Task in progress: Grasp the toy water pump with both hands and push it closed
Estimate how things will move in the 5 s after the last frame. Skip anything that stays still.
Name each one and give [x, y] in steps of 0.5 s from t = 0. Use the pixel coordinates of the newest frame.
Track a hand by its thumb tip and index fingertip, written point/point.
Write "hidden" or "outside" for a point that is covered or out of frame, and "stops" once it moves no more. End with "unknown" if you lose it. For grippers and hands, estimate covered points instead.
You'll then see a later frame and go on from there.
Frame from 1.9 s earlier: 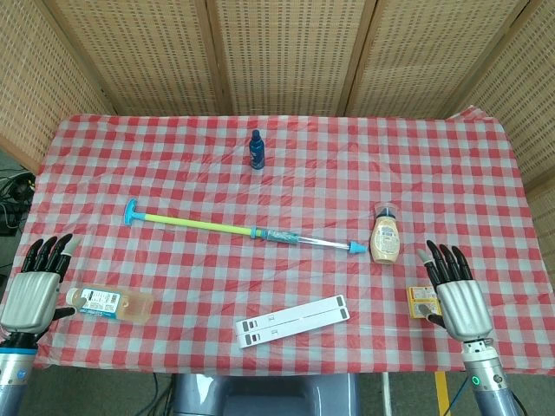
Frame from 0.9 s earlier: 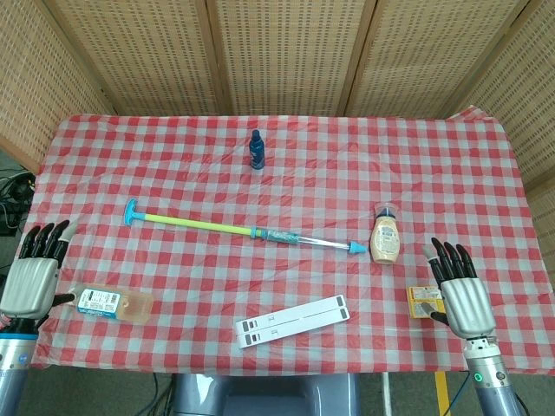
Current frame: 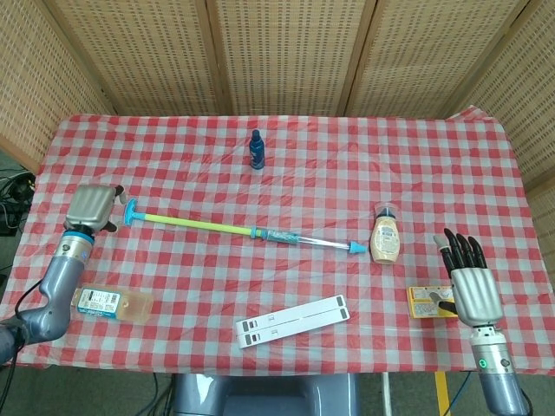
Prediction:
green and blue toy water pump: [246, 231] [246, 231] [246, 231] [246, 231] [246, 231] [246, 239] [246, 237] [250, 220] [256, 213] stops
left robot hand: [118, 220]/[124, 202] [134, 219]/[137, 203] [141, 223]/[143, 209] [143, 224]/[147, 211] [145, 223]/[150, 213] [145, 221]/[150, 213] [142, 215]/[145, 206] [140, 212]/[140, 202] [141, 211]/[141, 201] [138, 212]/[138, 202] [136, 214]/[135, 204]
right robot hand: [431, 294]/[435, 237] [433, 293]/[438, 235] [435, 292]/[439, 235] [435, 292]/[440, 235] [435, 292]/[440, 235] [434, 293]/[439, 235] [431, 292]/[437, 234] [424, 280]/[430, 225] [409, 262]/[408, 217] [392, 249]/[388, 214] [383, 241]/[377, 212]

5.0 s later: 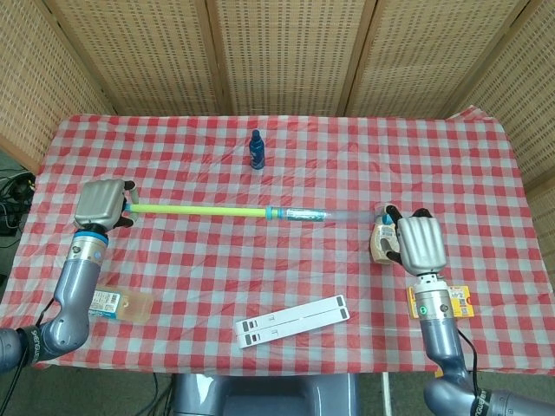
green and blue toy water pump: [254, 212] [253, 216] [253, 217] [253, 221] [252, 223] [249, 222] [246, 222] [246, 223] [246, 225] [246, 227] [249, 234]
left robot hand: [136, 214]/[135, 204] [135, 216]/[135, 206] [133, 216]/[132, 206] [131, 216]/[131, 206] [131, 217]/[131, 208] [128, 218]/[128, 209] [126, 218]/[126, 209] [126, 219]/[126, 210] [130, 220]/[130, 212] [140, 224]/[140, 214] [157, 238]/[157, 228]
right robot hand: [382, 241]/[376, 212] [385, 237]/[379, 211] [388, 234]/[382, 212] [391, 239]/[389, 221] [390, 240]/[390, 224] [385, 239]/[387, 224] [383, 240]/[385, 224] [380, 240]/[381, 223] [375, 244]/[375, 226] [368, 246]/[366, 229] [358, 244]/[355, 227]

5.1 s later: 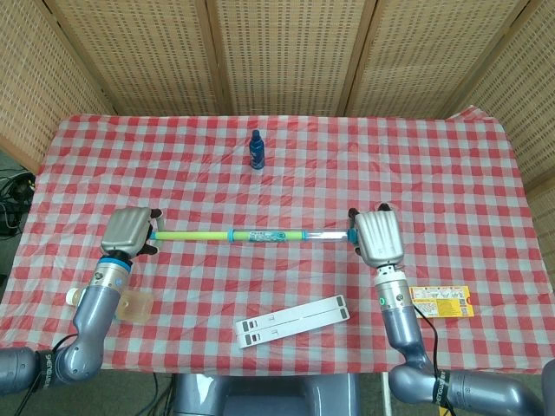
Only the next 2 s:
green and blue toy water pump: [250, 236] [252, 234] [250, 234] [243, 241] [232, 262]
left robot hand: [160, 241]/[161, 231] [173, 237]/[174, 228] [179, 234]/[180, 224] [175, 233]/[178, 218] [168, 232]/[176, 201]
right robot hand: [356, 244]/[352, 227] [349, 244]/[344, 228] [337, 247]/[332, 231] [331, 251]/[325, 229] [338, 251]/[333, 206]

